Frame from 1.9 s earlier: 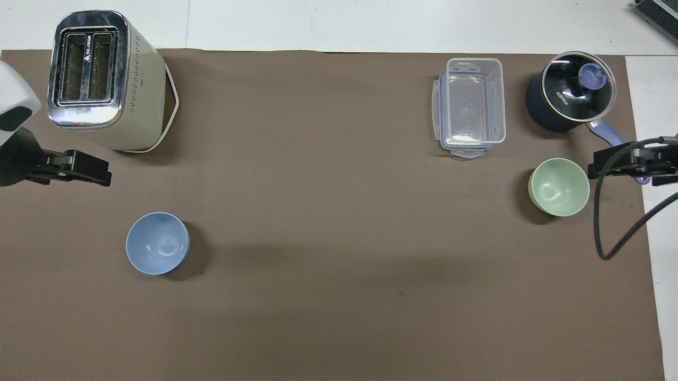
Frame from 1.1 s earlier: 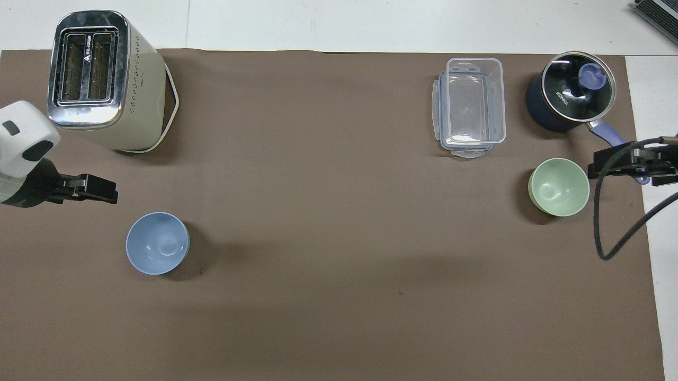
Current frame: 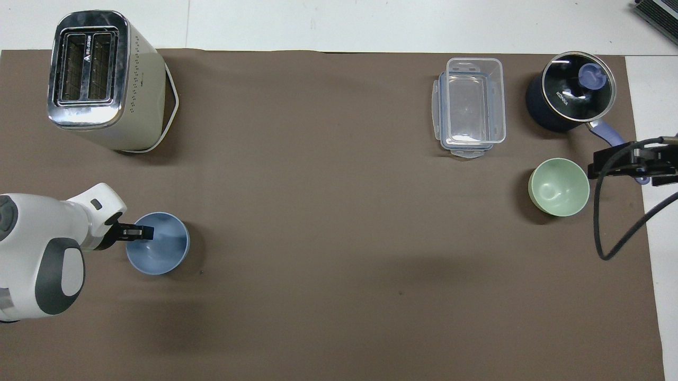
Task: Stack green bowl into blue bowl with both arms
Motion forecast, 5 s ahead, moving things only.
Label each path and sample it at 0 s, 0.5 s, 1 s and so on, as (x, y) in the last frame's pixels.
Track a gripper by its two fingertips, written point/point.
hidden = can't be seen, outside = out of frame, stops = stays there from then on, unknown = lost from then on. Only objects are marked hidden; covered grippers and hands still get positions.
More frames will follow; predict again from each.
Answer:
blue bowl: (158, 243) (158, 233) (156, 217) (237, 220) (298, 246) (326, 257) stops
robot's left gripper: (147, 231)/(117, 231) (134, 229)/(130, 229) (128, 215)/(125, 215) (210, 217)/(207, 217) (283, 243)/(280, 243) (301, 238)/(281, 238) (230, 191)/(190, 195) (132, 182)/(88, 181) (84, 178)/(28, 176) stops
robot's right gripper: (655, 177)/(594, 171) (655, 177)/(594, 171) (655, 177)/(594, 171) (655, 177)/(594, 171) (655, 177)/(594, 171) (655, 177)/(594, 171) (663, 177)/(602, 170) outside/(630, 165) (670, 156)/(618, 150) (622, 157)/(580, 151) (616, 180)/(579, 178)

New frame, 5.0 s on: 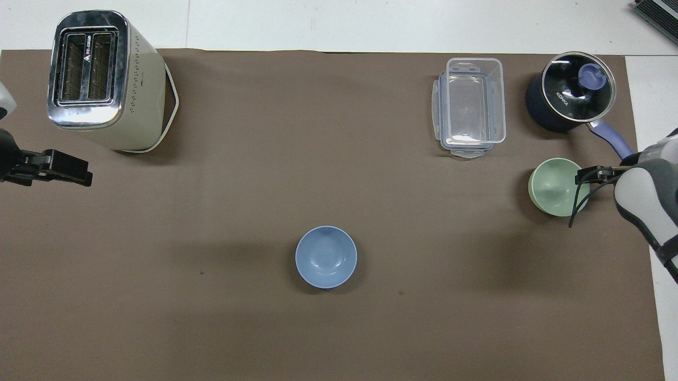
green bowl: (559, 187) (559, 187) (558, 185) (533, 196) (437, 208) (346, 239) (331, 250) (326, 256) stops
robot's right gripper: (616, 181)/(578, 179) (600, 186)/(575, 186) (585, 185)/(583, 185) (563, 190)/(561, 191) (468, 203)/(466, 203) (375, 232)/(373, 232) (357, 248)/(355, 248) (358, 249)/(351, 249) (373, 234)/(337, 239) (470, 185)/(427, 182) (578, 166)/(528, 158)

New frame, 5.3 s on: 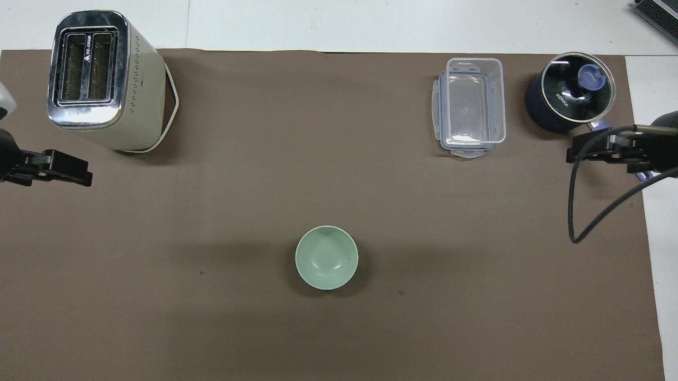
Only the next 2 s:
robot's right gripper: (628, 165)/(570, 155) (613, 167)/(551, 163) (609, 176)/(546, 174) (610, 178)/(547, 175) (611, 184)/(548, 181)

